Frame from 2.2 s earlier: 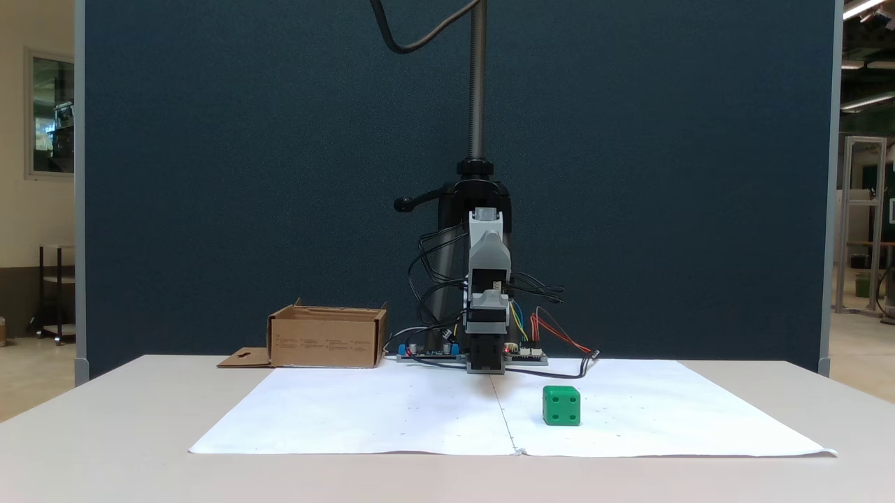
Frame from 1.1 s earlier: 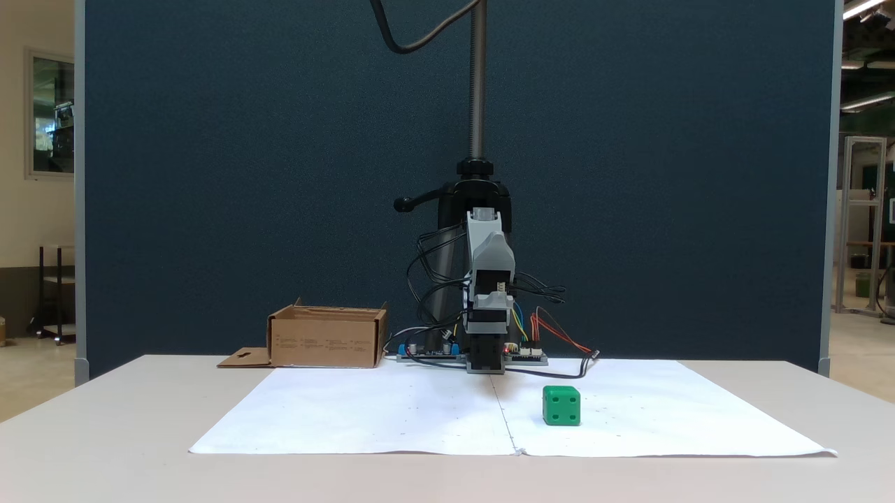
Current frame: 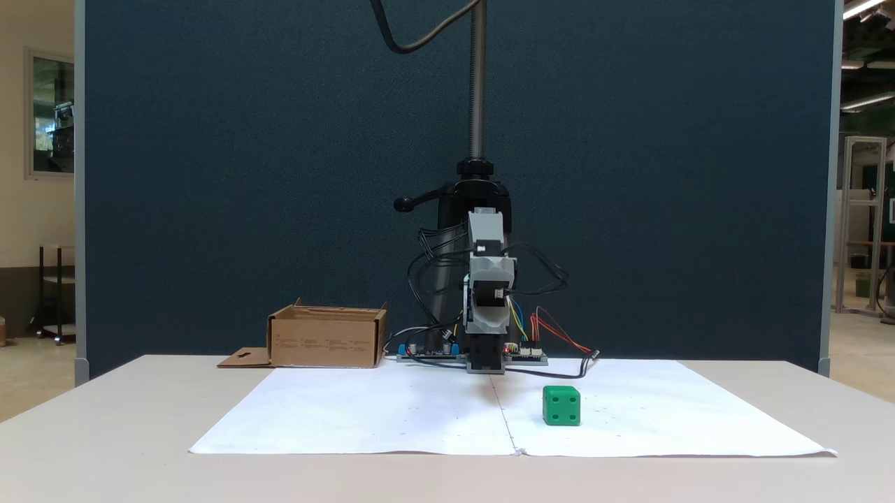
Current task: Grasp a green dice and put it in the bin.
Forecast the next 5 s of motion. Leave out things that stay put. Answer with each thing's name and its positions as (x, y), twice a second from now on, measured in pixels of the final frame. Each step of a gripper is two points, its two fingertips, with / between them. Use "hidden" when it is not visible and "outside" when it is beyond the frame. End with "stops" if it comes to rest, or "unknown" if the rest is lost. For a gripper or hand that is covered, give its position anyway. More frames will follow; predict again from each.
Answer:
gripper: (501, 232)/(500, 281) (505, 184)/(503, 233) (513, 196)/(508, 232) (531, 232)/(530, 253) (567, 256)/(562, 272) (578, 282)/(571, 292) (576, 312)/(569, 316) (573, 334)/(568, 335) (575, 350)/(571, 352) (571, 352)/(569, 352) (590, 352)/(586, 354)

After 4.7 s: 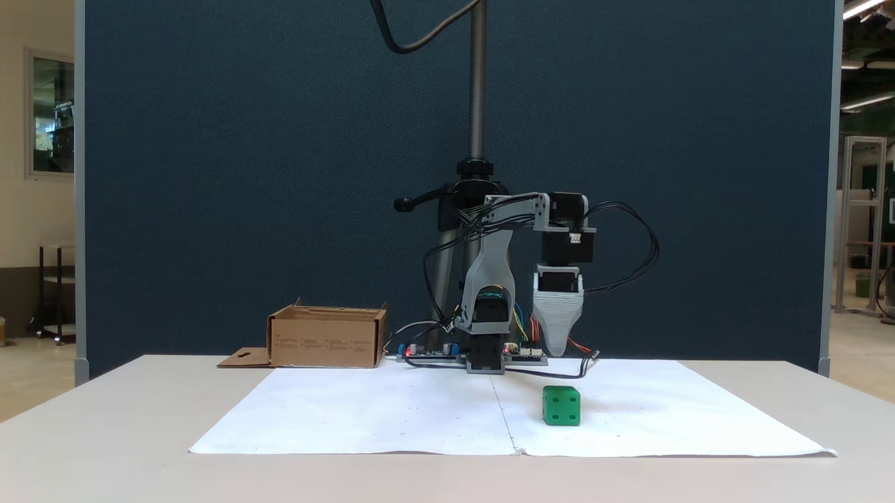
gripper: (582, 353)/(578, 354) (588, 357)/(584, 358) (586, 368)/(583, 370) (582, 384)/(580, 383) (588, 397)/(585, 397) (588, 416)/(585, 413) (586, 425)/(583, 420) (584, 429)/(581, 423) (584, 429)/(581, 423) (586, 428)/(582, 423) (579, 429)/(574, 424)

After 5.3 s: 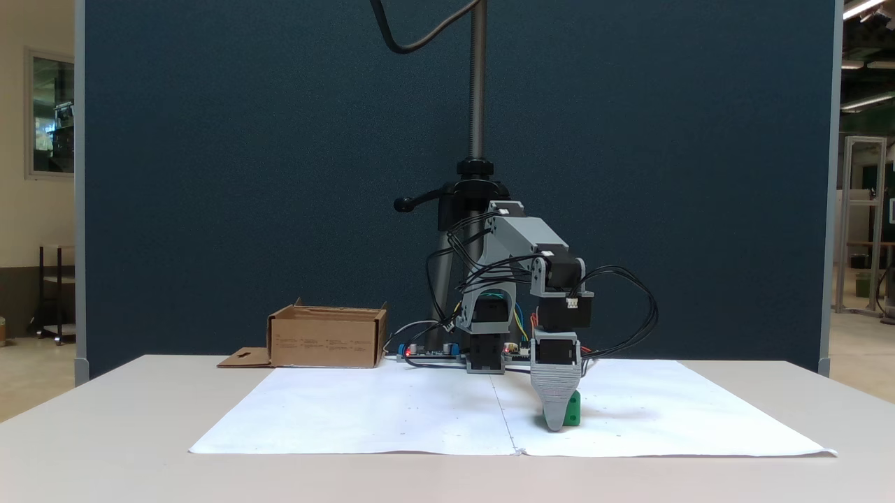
green dice: (562, 407) (552, 387) (542, 367) (471, 304) (373, 263) (335, 254) (331, 269) hidden hidden hidden hidden
gripper: (578, 431)/(574, 428) (578, 432)/(575, 429) (560, 412)/(560, 413) (473, 308)/(482, 318) (313, 246)/(332, 260) (286, 246)/(304, 256) (290, 271)/(307, 279) (288, 285)/(308, 293) (277, 271)/(309, 285) (301, 180)/(328, 213) (457, 217)/(461, 255)

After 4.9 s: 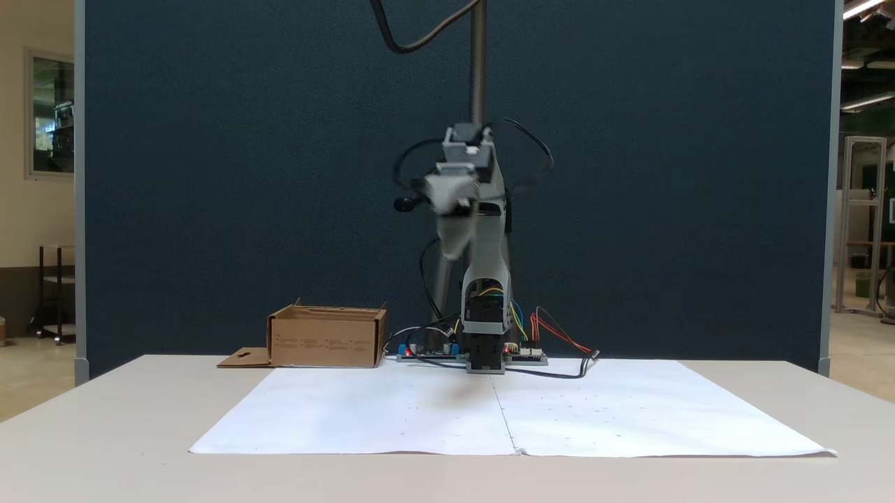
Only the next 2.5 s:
gripper: (441, 185)/(448, 226) (496, 251)/(494, 291) (502, 267)/(500, 310) (501, 310)/(499, 350) (499, 248)/(499, 292) (496, 205)/(496, 243)

